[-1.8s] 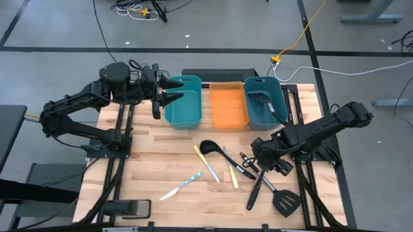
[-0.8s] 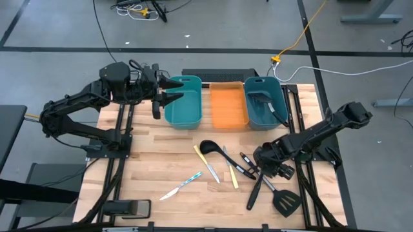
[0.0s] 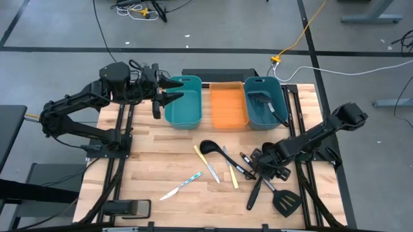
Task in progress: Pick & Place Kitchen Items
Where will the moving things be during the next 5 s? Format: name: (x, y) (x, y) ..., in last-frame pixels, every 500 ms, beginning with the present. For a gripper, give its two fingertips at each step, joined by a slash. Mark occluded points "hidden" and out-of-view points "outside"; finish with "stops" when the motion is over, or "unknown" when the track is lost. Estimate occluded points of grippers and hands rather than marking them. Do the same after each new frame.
black serving spoon: (260, 175) (260, 175) (260, 175) (260, 175) (260, 175) (259, 174) (258, 173) (258, 172) (256, 171) (253, 170) (249, 166)
robot's right gripper: (270, 175)/(259, 167) (267, 173)/(257, 165) (266, 172)/(259, 166) (266, 171)/(260, 166) (266, 171)/(261, 167) (266, 171)/(262, 168) (265, 171)/(263, 168) (265, 171)/(263, 169) (263, 171)/(260, 168) (257, 170)/(255, 167) (254, 168)/(252, 165)

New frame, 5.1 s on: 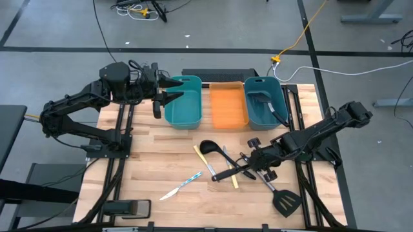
black serving spoon: (248, 165) (237, 155) (233, 146) (230, 135) (234, 120) (238, 106) (240, 95) (240, 87) (240, 83) (233, 87) (221, 95)
robot's left gripper: (183, 84)/(184, 93) (183, 84)/(184, 93) (183, 84)/(184, 93) (183, 85)/(184, 94) (183, 85)/(184, 95) (183, 85)/(184, 95) (183, 85)/(184, 95) (183, 85)/(184, 95) (183, 85)/(184, 94) (183, 81)/(184, 90) (183, 75)/(183, 90)
robot's right gripper: (252, 167)/(250, 164) (242, 157)/(241, 153) (236, 152)/(235, 148) (231, 141)/(231, 137) (230, 127)/(230, 122) (235, 113)/(235, 109) (234, 101)/(235, 97) (232, 98)/(232, 93) (231, 95)/(231, 91) (231, 96)/(231, 91) (218, 102)/(218, 98)

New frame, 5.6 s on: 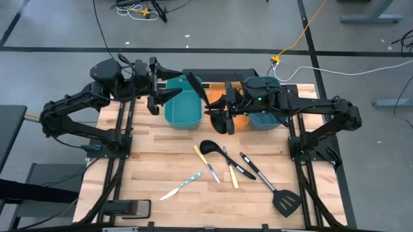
robot's left gripper: (182, 74)/(183, 89) (183, 78)/(183, 93) (192, 85)/(190, 100) (195, 83)/(192, 98) (200, 87)/(196, 101) (200, 87)/(196, 102) (199, 88)/(197, 99) stops

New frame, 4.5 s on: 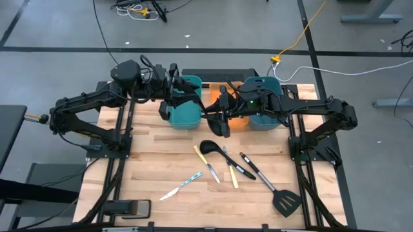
black serving spoon: (202, 106) (201, 107) (194, 104) (180, 94) (174, 91) (177, 94) (179, 92) (177, 84) (178, 87) (179, 90) (180, 92)
robot's left gripper: (199, 89)/(198, 97) (200, 91)/(199, 98) (192, 86)/(192, 94) (173, 76)/(173, 84) (168, 76)/(170, 83) (172, 75)/(173, 82) (176, 72)/(179, 78) (173, 65)/(177, 71) (175, 73)/(180, 78) (177, 73)/(182, 77) (180, 74)/(185, 78)
robot's right gripper: (201, 115)/(201, 111) (201, 114)/(201, 109) (204, 115)/(204, 105) (211, 110)/(211, 99) (211, 108)/(211, 100) (218, 101)/(218, 100) (229, 96)/(229, 96) (234, 96)/(234, 95) stops

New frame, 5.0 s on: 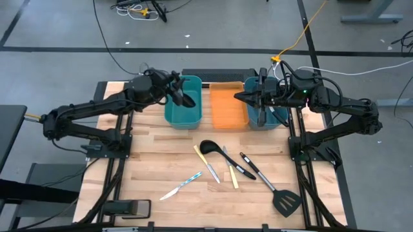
black serving spoon: (180, 92) (180, 84) (180, 82) (182, 84) (184, 84) (183, 85) (182, 85) (181, 86) (180, 87) (179, 92) (179, 109)
robot's left gripper: (180, 74)/(185, 78) (177, 64)/(181, 68) (177, 63)/(181, 67) (184, 65)/(188, 69) (186, 64)/(190, 68) (185, 66)/(189, 70) (184, 66)/(188, 70) (184, 67)/(187, 70) (184, 66)/(188, 70) (182, 63)/(190, 71) (183, 60)/(191, 69)

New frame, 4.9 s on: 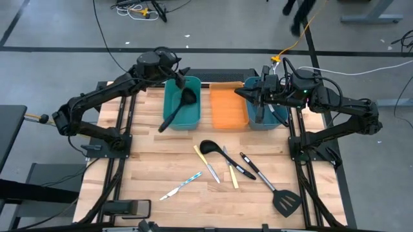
robot's left gripper: (182, 60)/(191, 69) (185, 64)/(193, 73) (187, 71)/(193, 80) (187, 80)/(190, 88) (191, 94)/(193, 101) (193, 103)/(194, 107) (193, 104)/(194, 106) (193, 105)/(194, 105) (194, 106)/(194, 106) (189, 119)/(189, 119) (188, 121)/(188, 121)
robot's right gripper: (235, 91)/(235, 91) (235, 91)/(235, 91) (235, 91)/(235, 91) (235, 96)/(235, 95) (235, 100)/(235, 100) (235, 104)/(235, 103) (235, 107)/(235, 106) (235, 111)/(235, 111) (236, 115)/(236, 115) (237, 125)/(237, 125) (239, 131)/(239, 131)

